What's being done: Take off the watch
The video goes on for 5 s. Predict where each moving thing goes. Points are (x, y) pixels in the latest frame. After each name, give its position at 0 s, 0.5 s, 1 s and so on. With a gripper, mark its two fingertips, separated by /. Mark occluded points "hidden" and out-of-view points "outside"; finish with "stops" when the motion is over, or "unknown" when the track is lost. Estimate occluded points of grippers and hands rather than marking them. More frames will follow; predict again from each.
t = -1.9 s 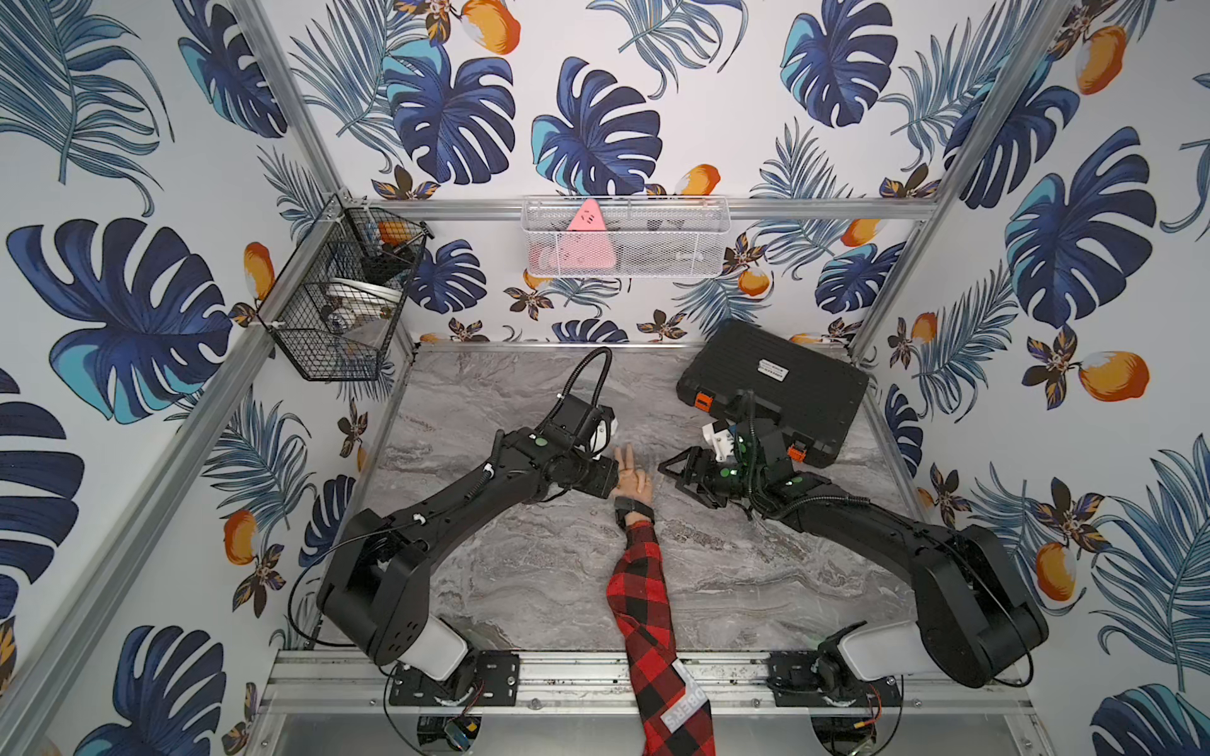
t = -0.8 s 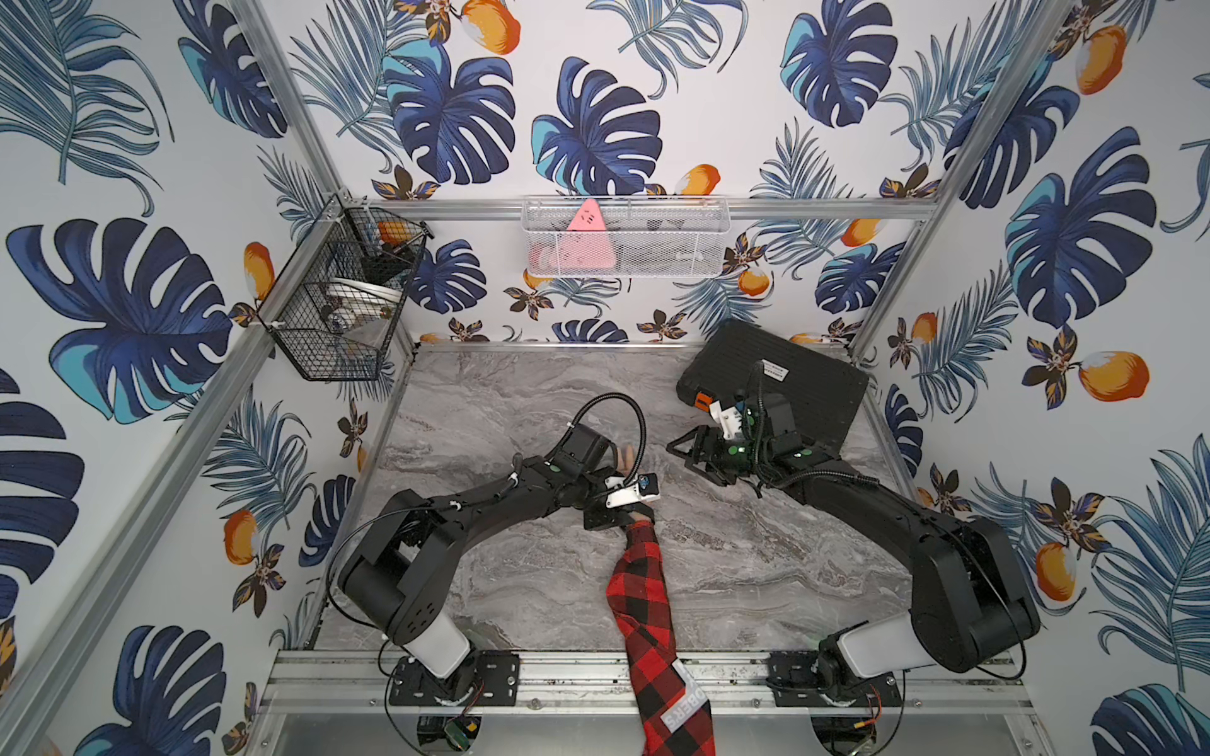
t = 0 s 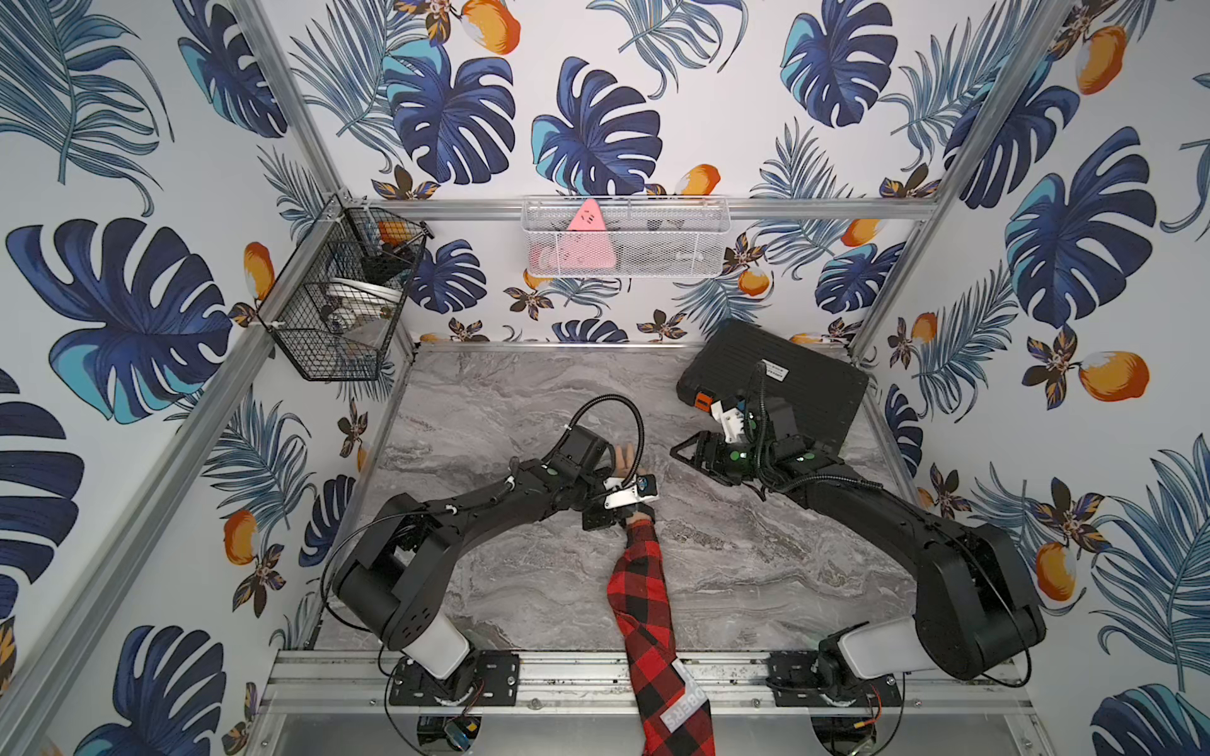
robot's left gripper: (629, 504)/(630, 515) (632, 505)/(633, 516) (633, 507)/(634, 518) (628, 509)/(629, 520) (632, 508)/(633, 518) (632, 506)/(633, 516) (628, 503)/(630, 514) (625, 501)/(626, 511) (619, 502)/(621, 512) (616, 485)/(624, 509) (612, 463)/(634, 475)
robot's right gripper: (671, 452)/(690, 463) (650, 500)/(668, 487) (644, 519)/(659, 500) (639, 514)/(648, 502) (646, 511)/(651, 505) (652, 510)/(653, 509) (654, 509)/(655, 508) (657, 508)/(658, 507) (664, 503)/(665, 503) (661, 501)/(671, 493) (659, 491)/(678, 477)

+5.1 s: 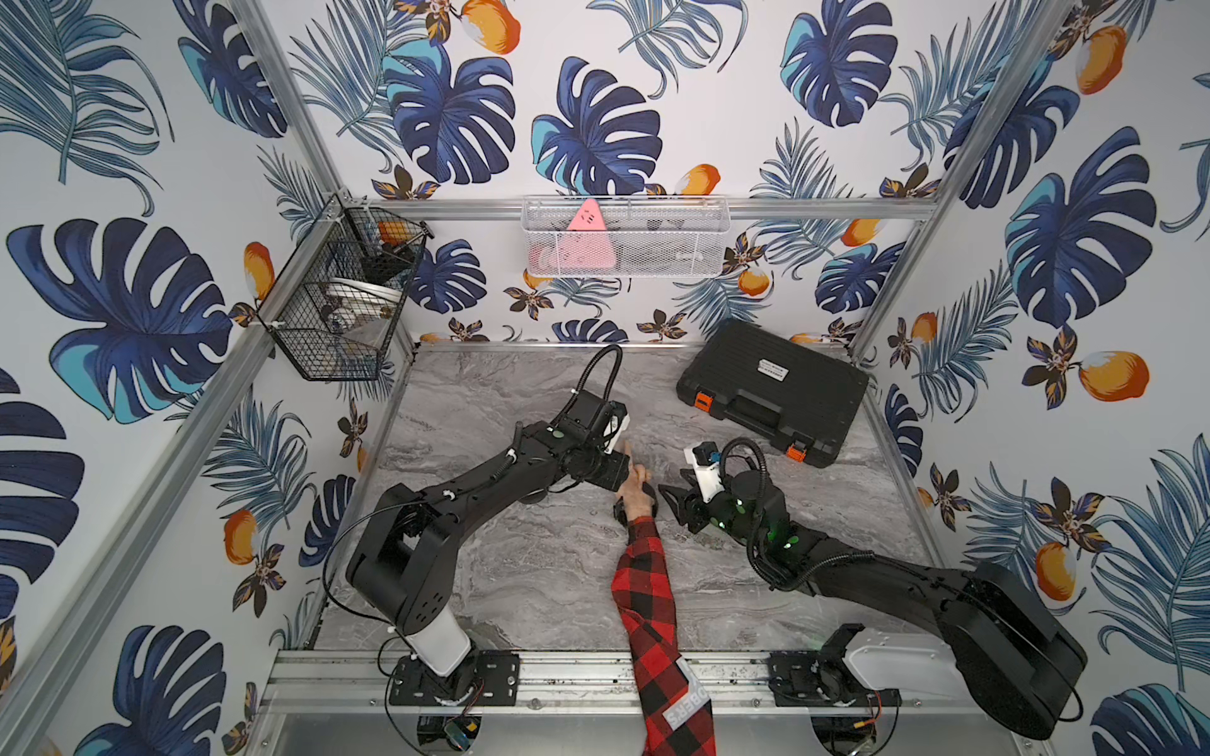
black wristwatch: (628, 505) (631, 503) (631, 503) (631, 503) (629, 503) (611, 502) (563, 496) (538, 492) stops
robot's left gripper: (607, 469)/(628, 477) (606, 501)/(629, 502) (610, 504)/(622, 504) (620, 504)/(622, 504) (621, 503)/(624, 503) (578, 480)/(580, 480) (525, 478)/(527, 477) (503, 489)/(507, 488) (499, 478)/(517, 473) (476, 443)/(523, 433) (449, 460)/(497, 452)
robot's right gripper: (660, 487)/(681, 473) (660, 478)/(687, 474) (640, 522)/(672, 521) (629, 531)/(662, 533) (631, 534)/(650, 535) (640, 528)/(654, 530) (647, 530)/(662, 532) (653, 528)/(667, 530) (645, 520)/(676, 526) (698, 457)/(743, 468) (776, 464)/(825, 475)

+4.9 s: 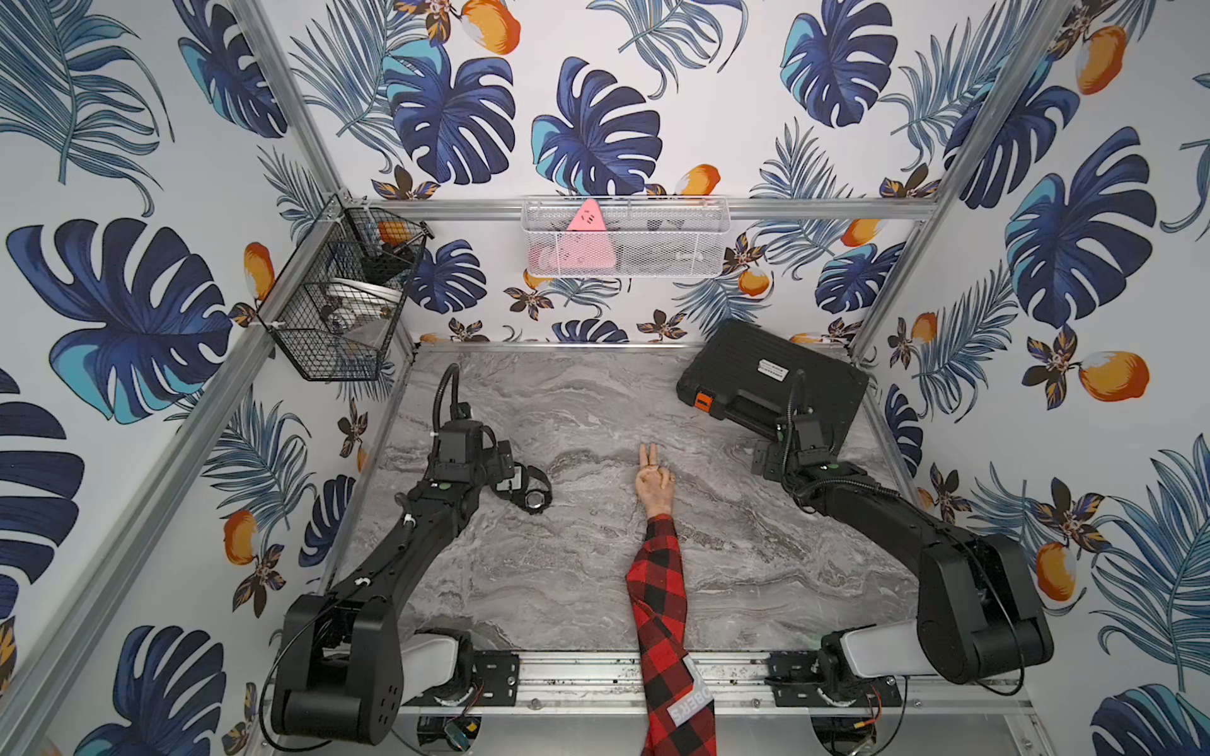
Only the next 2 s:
black wristwatch: (531, 491) (531, 491) (541, 491) (556, 487) (560, 486)
robot's left gripper: (454, 458)/(502, 450) (438, 486)/(485, 472) (456, 465)/(502, 457) (470, 454)/(516, 452) (470, 455)/(516, 452)
robot's right gripper: (764, 455)/(812, 465) (794, 466)/(842, 482) (785, 454)/(830, 468) stops

